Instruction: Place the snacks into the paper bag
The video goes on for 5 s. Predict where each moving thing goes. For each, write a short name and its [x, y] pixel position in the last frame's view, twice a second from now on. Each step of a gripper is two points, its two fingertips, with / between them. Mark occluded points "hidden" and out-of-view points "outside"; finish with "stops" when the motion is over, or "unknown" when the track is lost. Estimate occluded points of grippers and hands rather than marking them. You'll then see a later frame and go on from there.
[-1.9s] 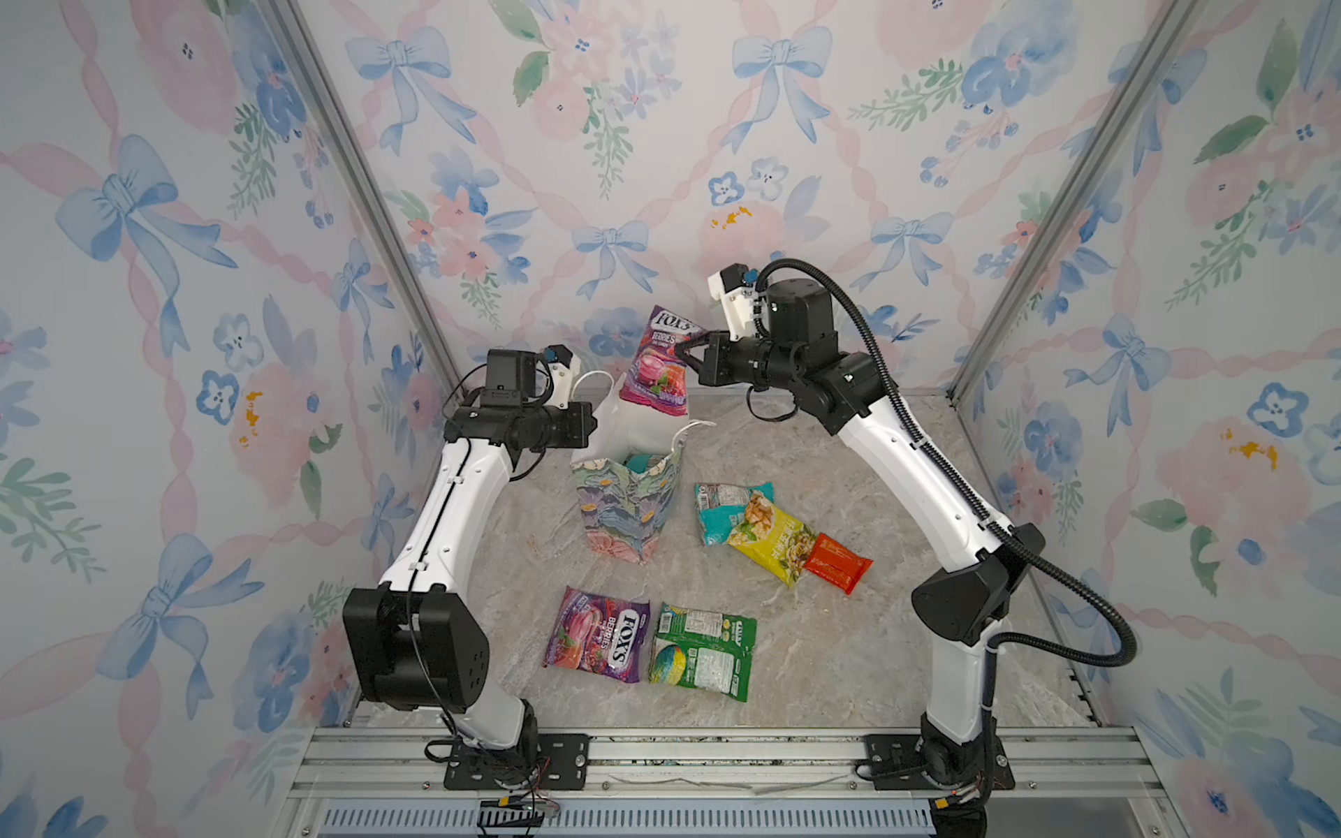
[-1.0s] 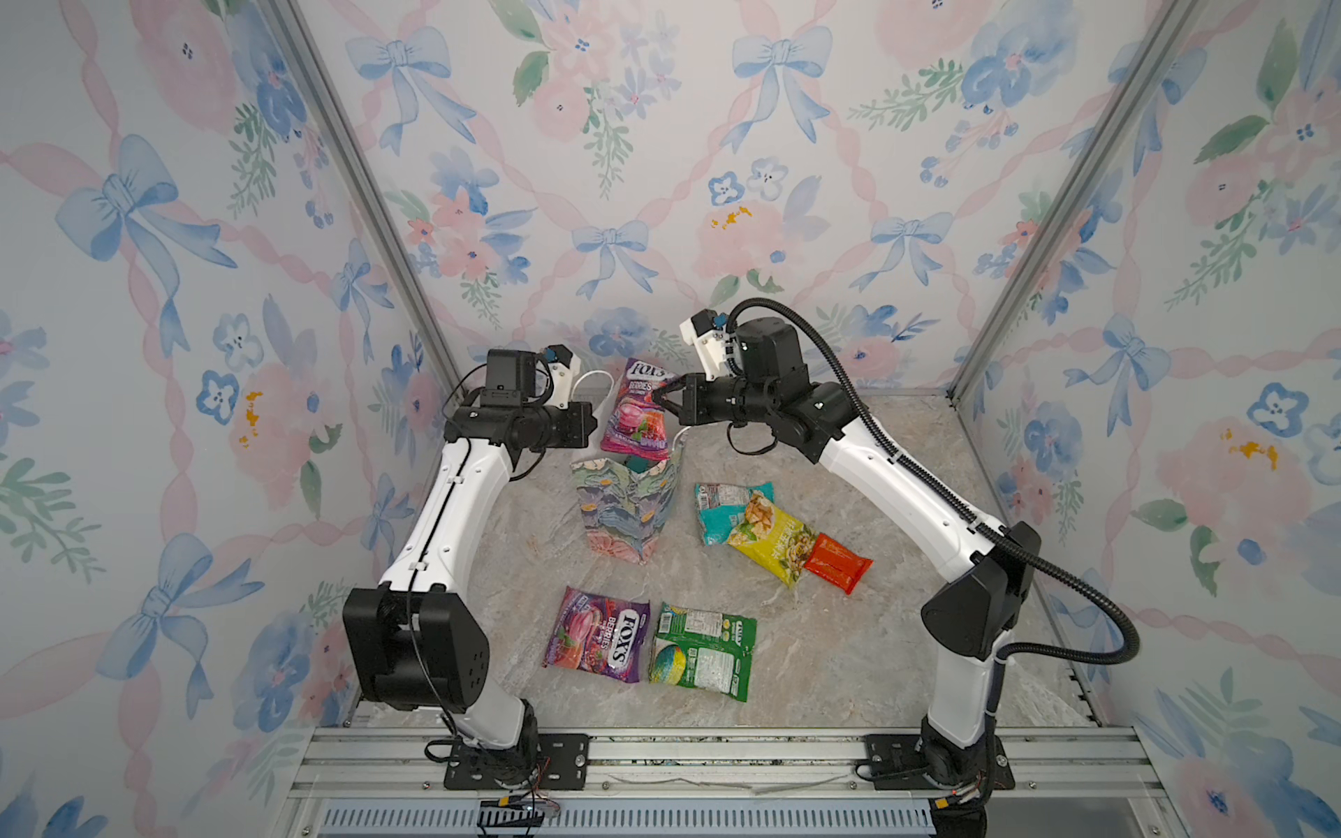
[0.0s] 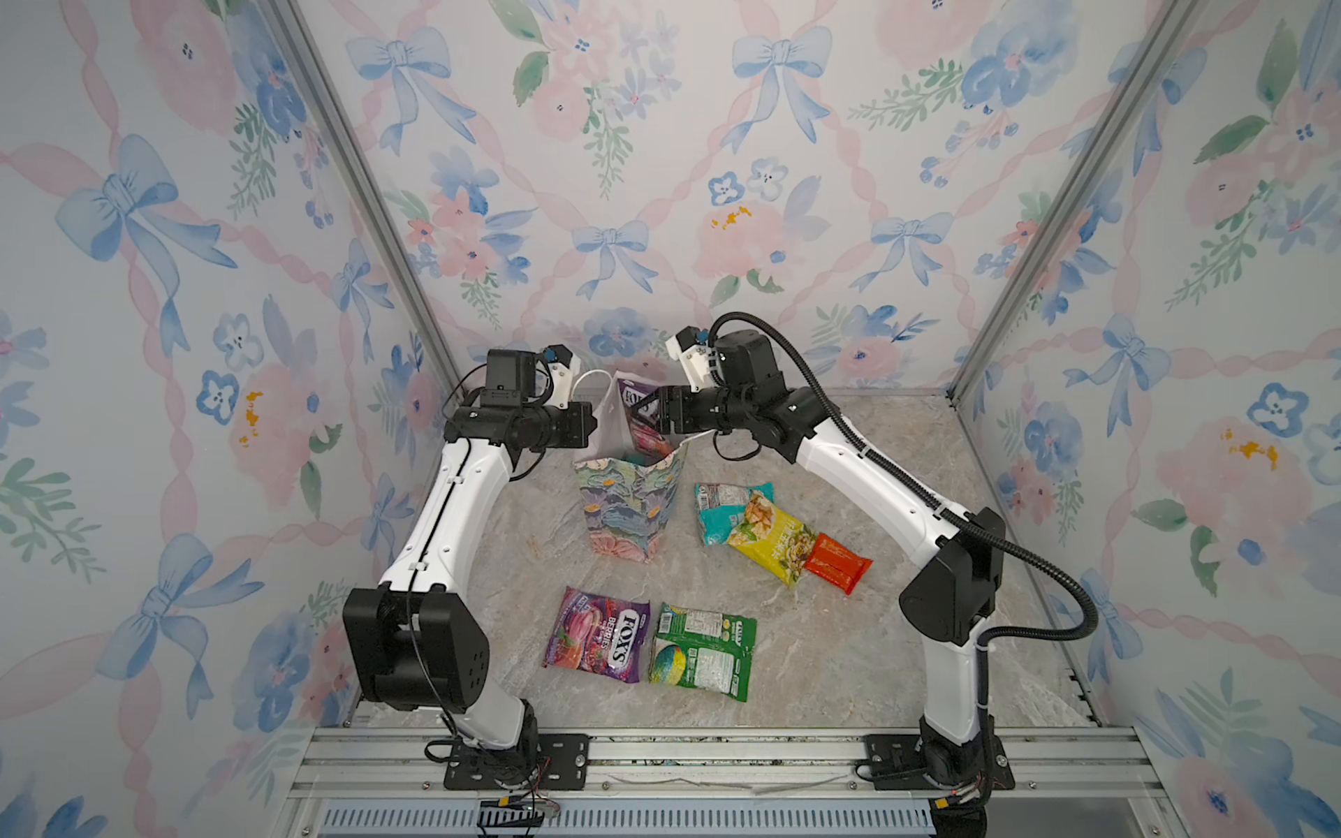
green snack packet: [702, 649] [702, 649] [702, 649] [702, 649] [701, 649] [701, 647] [688, 613] [683, 591] stops
robot's right gripper: [634, 409]/[660, 408] [677, 366]/[715, 365] [737, 457]/[781, 453] [739, 610]/[783, 593] [728, 687]/[763, 648] [733, 691]/[769, 649] [728, 638]/[769, 608] [708, 577]/[751, 553] [700, 599]/[734, 595] [703, 611]/[736, 619] [697, 586]/[727, 604]

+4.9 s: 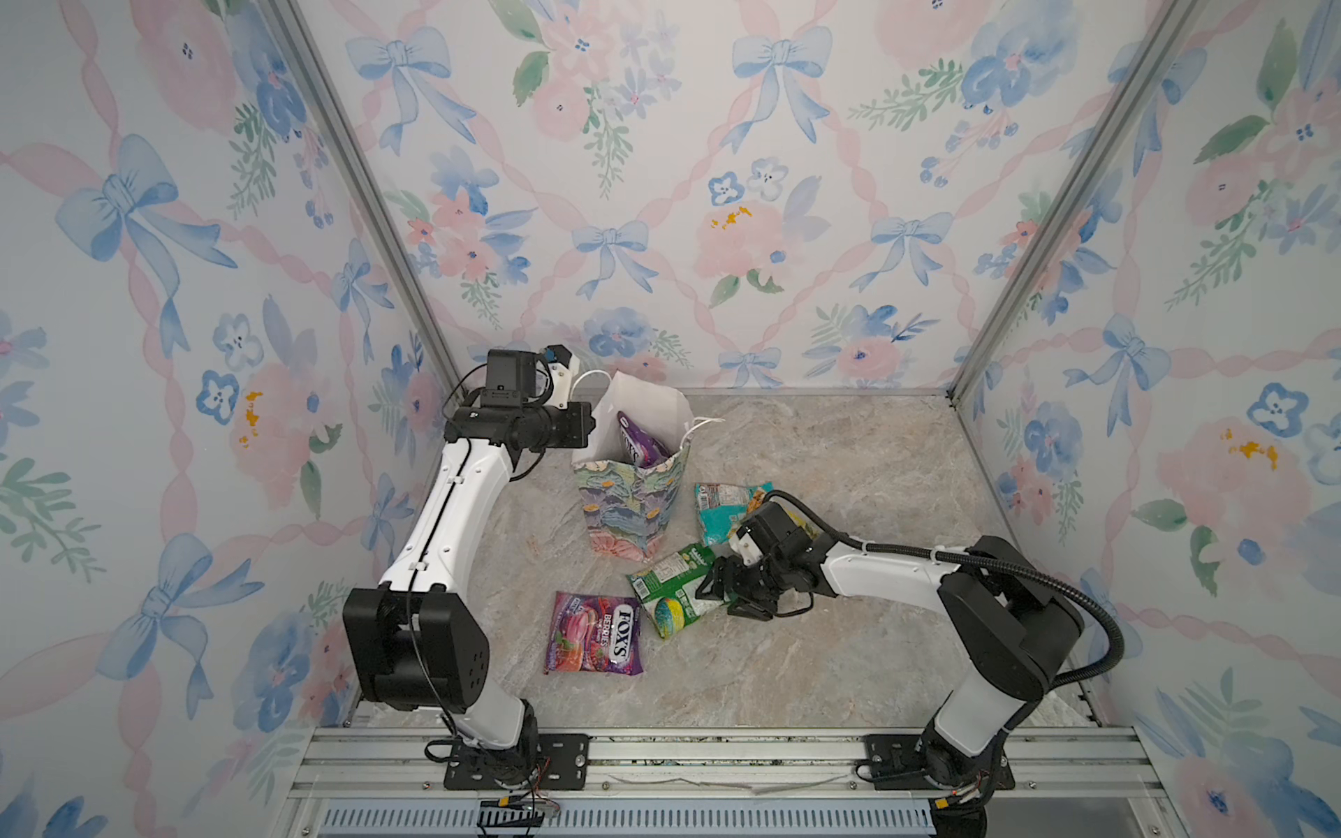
green snack packet: [681, 589] [676, 578] [675, 574] [675, 574] [670, 572] [673, 569] [705, 542] [744, 476] [756, 383] [743, 329] [684, 336]
robot's right gripper: [698, 595]/[729, 611] [694, 557]/[721, 576] [694, 561]/[721, 581] [688, 558]/[713, 580] [686, 559]/[701, 573] [693, 564]/[694, 564] [712, 535]/[713, 536] [757, 464]/[757, 465] [771, 369]/[772, 370] [753, 325]/[754, 325] [689, 324]/[690, 325]

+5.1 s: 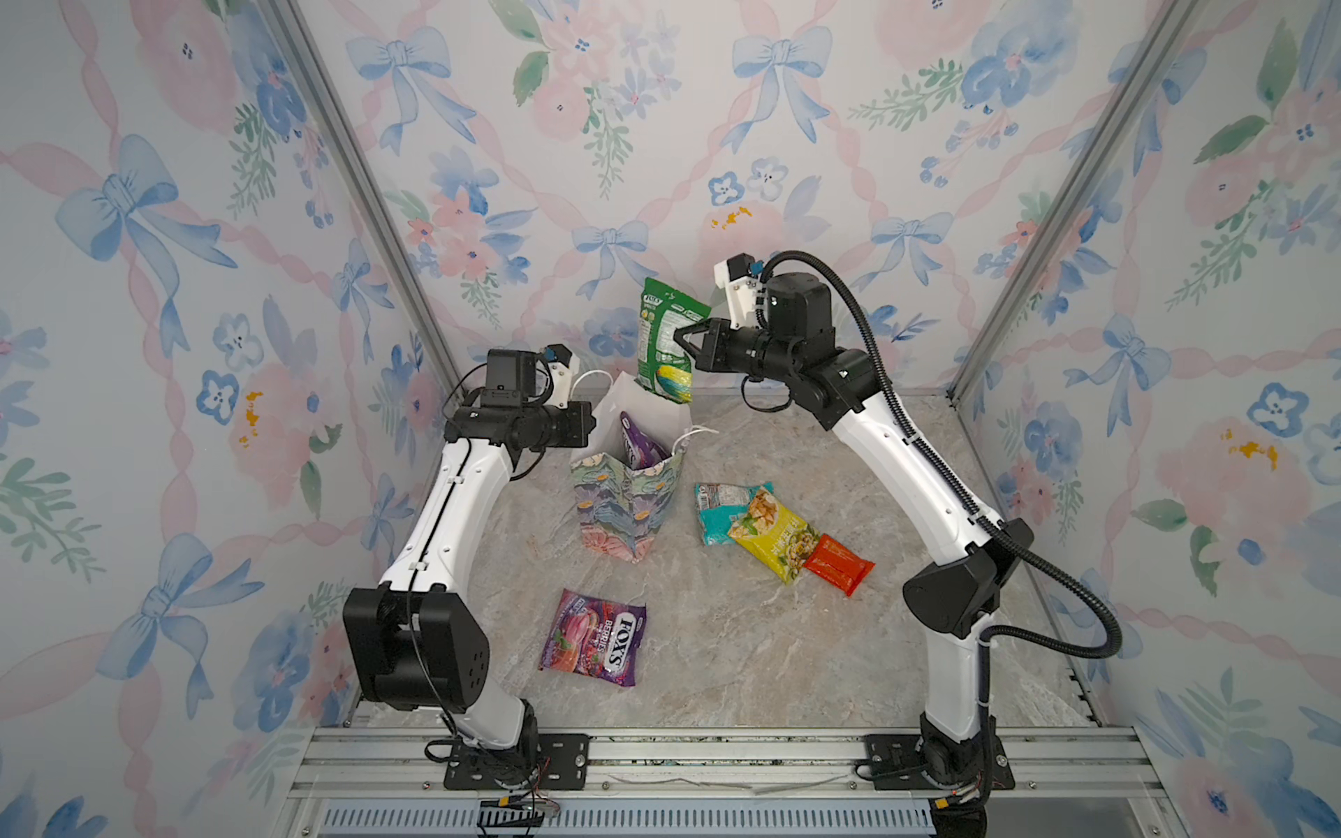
green snack packet: [670, 339] [650, 376] [643, 409] [637, 421] [631, 423] [635, 427] [633, 450] stops
robot's right gripper: [676, 334]/[677, 334] [656, 382]/[657, 382] [647, 401]/[648, 401] [640, 409]/[641, 409] [632, 411]/[633, 411] [634, 422]/[641, 423] [660, 378]/[699, 381] [703, 418]/[745, 416] [685, 578]/[722, 564] [649, 619]/[675, 608] [634, 621]/[654, 613]

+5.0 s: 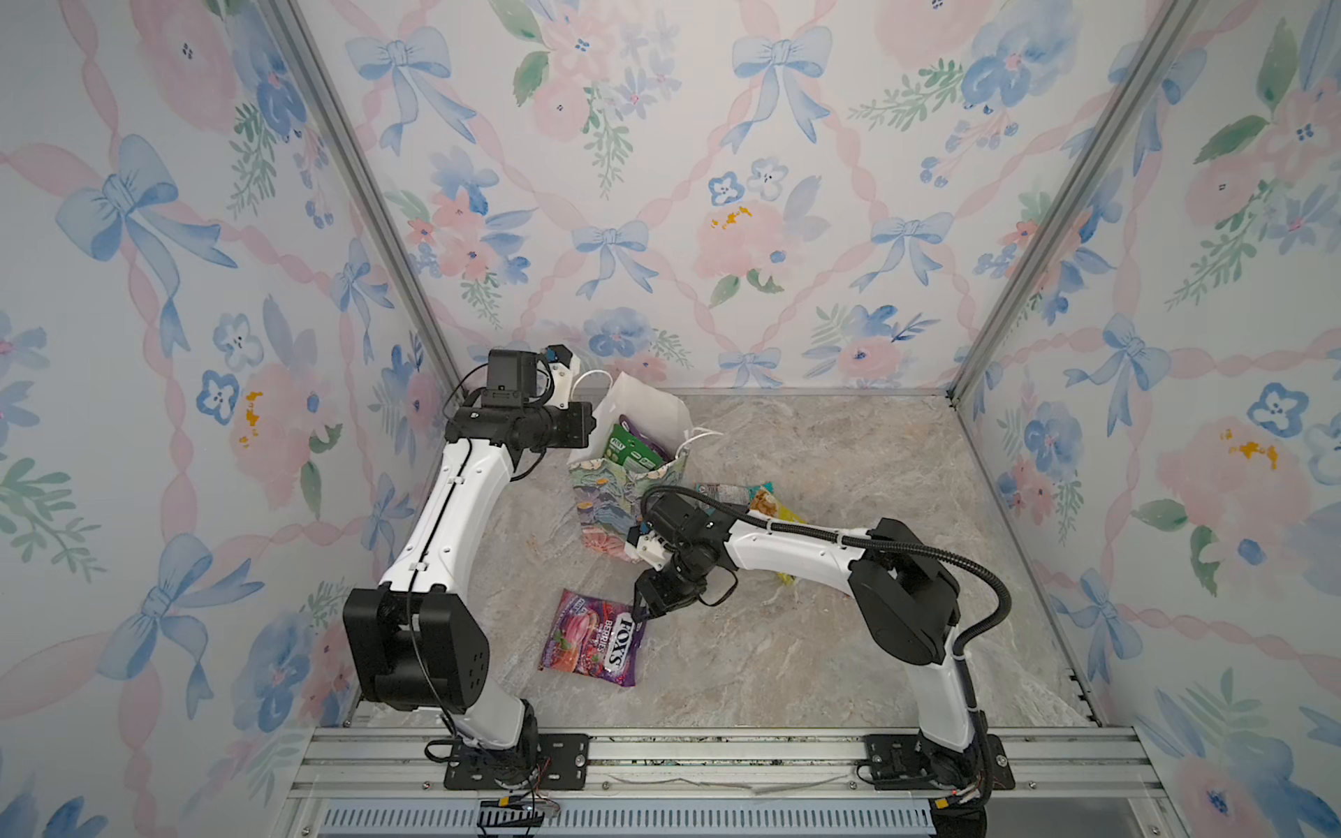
purple Fox's candy packet: [593, 637] [593, 637] [593, 637] [593, 637] [593, 637] [593, 637] [593, 637] [615, 639] [687, 605] [706, 570] [704, 566]
robot's right gripper: [634, 621]/[654, 613] [645, 624]/[650, 622] [671, 624]/[671, 623] [677, 603]/[679, 602] [641, 612]/[653, 605] [638, 617]/[650, 609] [640, 619]/[646, 615] [656, 616]/[657, 615] [737, 590]/[738, 590] [752, 546]/[754, 546] [740, 540]/[766, 546]

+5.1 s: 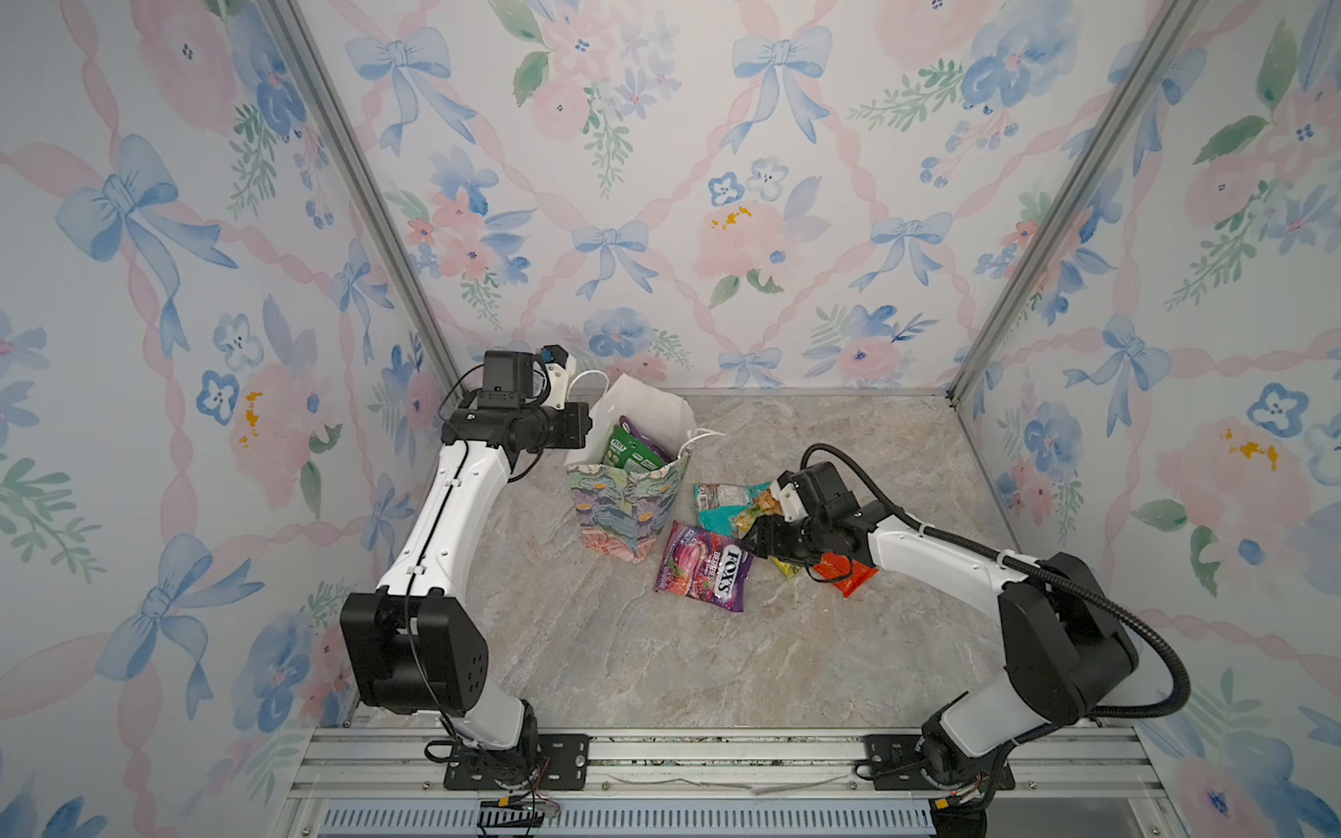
purple Fox's candy packet: [704, 566] [704, 566] [700, 566] [702, 557] [718, 521] [743, 445] [735, 390] [695, 379] [662, 407] [657, 423] [646, 440]
robot's right gripper: [741, 546]/[769, 552] [727, 557]/[754, 570] [714, 560]/[734, 572] [718, 555]/[720, 556] [720, 505]/[723, 506] [760, 442]/[763, 442] [751, 361]/[754, 361] [709, 344]/[711, 343] [673, 399]/[675, 397] [667, 415]/[669, 413] [657, 429]/[659, 427]

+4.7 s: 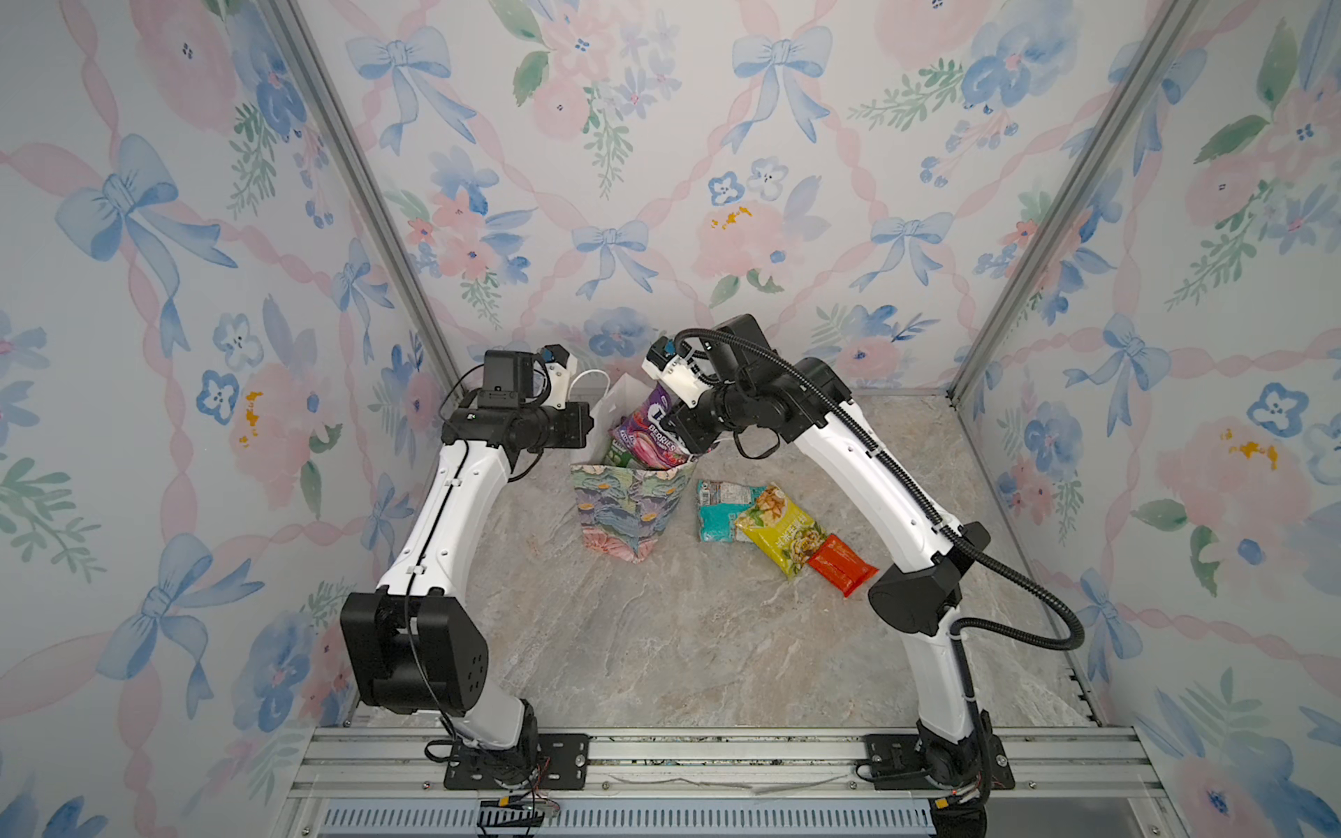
purple Fox's candy packet: [656, 429] [640, 447] [623, 464] stops
yellow snack packet: [782, 532] [782, 532] [782, 532] [782, 532] [782, 532] [771, 538] [758, 546] [754, 548] [753, 547] [745, 546] [737, 532]
robot's right gripper: [663, 425]/[665, 423] [646, 435]/[657, 423] [636, 396]/[681, 365] [753, 409]/[804, 395] [790, 479]/[837, 480] [764, 530]/[807, 535] [724, 555]/[767, 560] [762, 524]/[799, 530] [758, 540]/[787, 544] [756, 544]/[767, 546] [758, 542]/[759, 542]

